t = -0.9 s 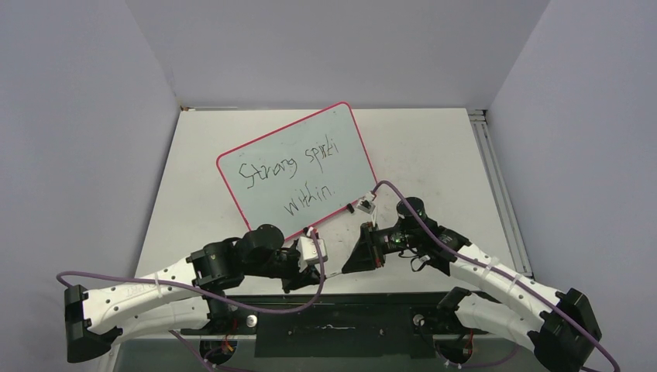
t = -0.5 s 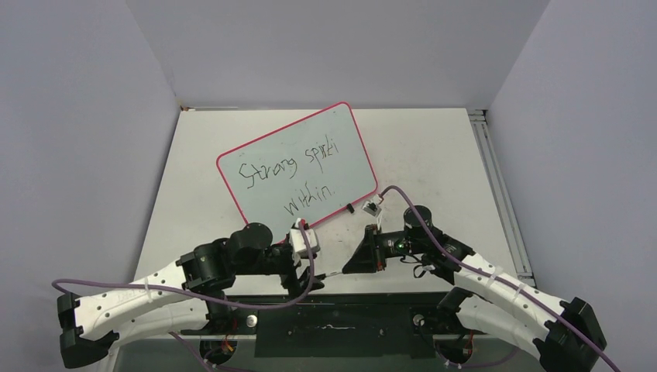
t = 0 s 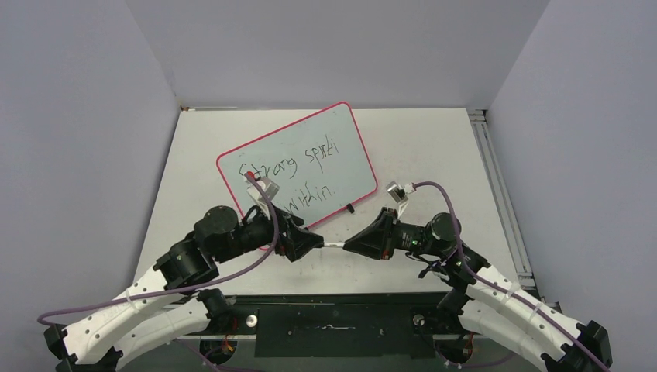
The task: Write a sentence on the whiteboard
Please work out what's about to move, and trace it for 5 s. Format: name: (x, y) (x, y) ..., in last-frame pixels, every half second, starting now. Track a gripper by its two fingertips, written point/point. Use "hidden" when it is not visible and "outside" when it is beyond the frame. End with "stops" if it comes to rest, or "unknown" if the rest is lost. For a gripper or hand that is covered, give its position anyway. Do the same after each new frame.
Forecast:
white marker with black cap: (337, 245) (332, 230) (331, 234) (331, 236) (331, 237) (329, 239) (327, 239) (324, 239) (337, 234) (381, 229) (412, 229)
robot's left gripper: (304, 220)/(323, 236) (308, 227)/(319, 238) (310, 225)/(317, 233) (313, 228)/(315, 232) (313, 228)/(315, 231) (314, 231)/(314, 232) (311, 226)/(312, 228) (310, 223)/(311, 225) (302, 221)/(317, 240) (263, 187)/(293, 198) (207, 192)/(241, 188)
robot's right gripper: (344, 245)/(344, 243) (345, 233)/(345, 230) (343, 237)/(342, 235) (343, 238)/(343, 236) (343, 239)/(343, 236) (342, 240)/(341, 238) (335, 237)/(334, 235) (330, 244)/(329, 241) (338, 226)/(339, 224) (393, 209)/(397, 209) (411, 222)/(415, 223)

